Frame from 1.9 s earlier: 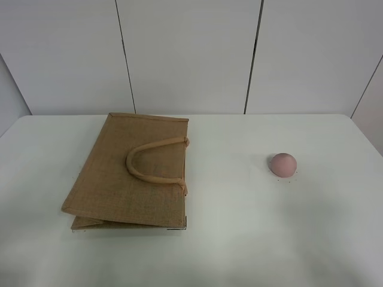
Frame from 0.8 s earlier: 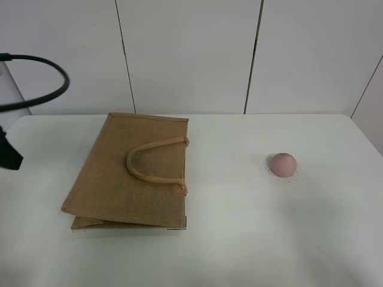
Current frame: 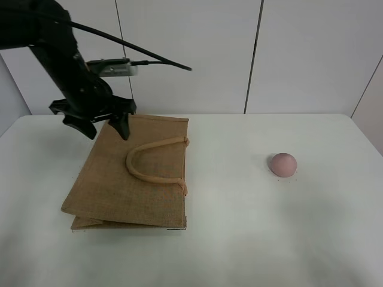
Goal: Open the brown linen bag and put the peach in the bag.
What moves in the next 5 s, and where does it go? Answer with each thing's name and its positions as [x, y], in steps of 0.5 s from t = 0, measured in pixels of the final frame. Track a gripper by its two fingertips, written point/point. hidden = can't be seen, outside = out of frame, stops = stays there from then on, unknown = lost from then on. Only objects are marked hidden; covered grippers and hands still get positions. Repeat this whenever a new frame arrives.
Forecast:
brown linen bag: [133, 173] [133, 173] [133, 173] [133, 174] [133, 175] [133, 175] [133, 173] [134, 163] [134, 156] [142, 154] [143, 154]
left gripper: [92, 139]/[126, 140] [116, 144]/[147, 146] [114, 162]/[142, 165] [119, 164]/[140, 166] [124, 166]/[137, 167] [129, 168]/[134, 169] [123, 128]/[128, 129] [112, 72]/[118, 73] [107, 46]/[114, 47] [108, 42]/[114, 43] [109, 42]/[115, 43]

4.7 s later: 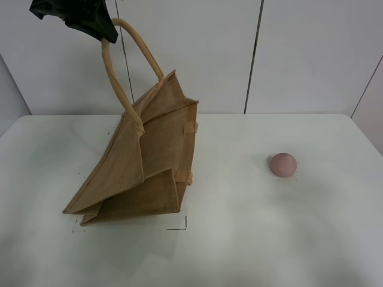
pink peach: [283, 165] [283, 165] [283, 165] [276, 153] [264, 133] [252, 113] [211, 113] [170, 126] hidden hidden hidden
right gripper: outside outside [271, 157]/[305, 152] [265, 148]/[293, 141] [255, 134]/[275, 123] [245, 119]/[256, 105] [207, 122]/[213, 106] [169, 142]/[171, 120] [157, 154]/[158, 129] [149, 157]/[151, 134] [142, 159]/[145, 139]

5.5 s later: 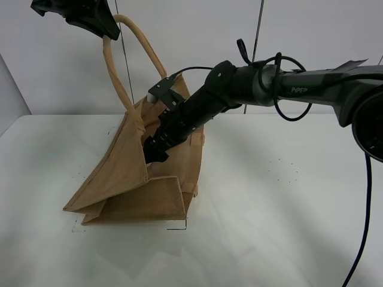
brown linen bag: [145, 156] [145, 156] [145, 157] [145, 157] [145, 157] [145, 157] [145, 157] [145, 157] [145, 157] [146, 162] [148, 169]
left gripper: [109, 39]/[116, 40] [109, 39]/[116, 40] [109, 39]/[116, 40] [109, 39]/[116, 40] [109, 39]/[116, 40] [109, 39]/[116, 40] [109, 39]/[116, 40] [109, 39]/[116, 40] [109, 39]/[116, 40] [120, 63]/[126, 64] [132, 92]/[138, 93]
right gripper: [147, 163]/[145, 142] [173, 159]/[191, 140] [225, 151]/[256, 141] [288, 146]/[325, 144] [322, 178]/[363, 178] [352, 221]/[382, 221] [382, 255]/[382, 255] outside outside outside outside

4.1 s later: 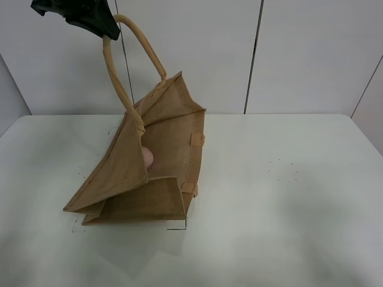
brown linen bag: [145, 157] [147, 163] [148, 170] [149, 176] stops
left gripper: [109, 39]/[116, 40] [122, 68]/[128, 69] [134, 97]/[140, 98] [146, 126]/[152, 127] [152, 141]/[169, 142] [147, 131]/[170, 130] [108, 103]/[133, 105] [65, 121]/[95, 122] [23, 140]/[57, 140] outside outside

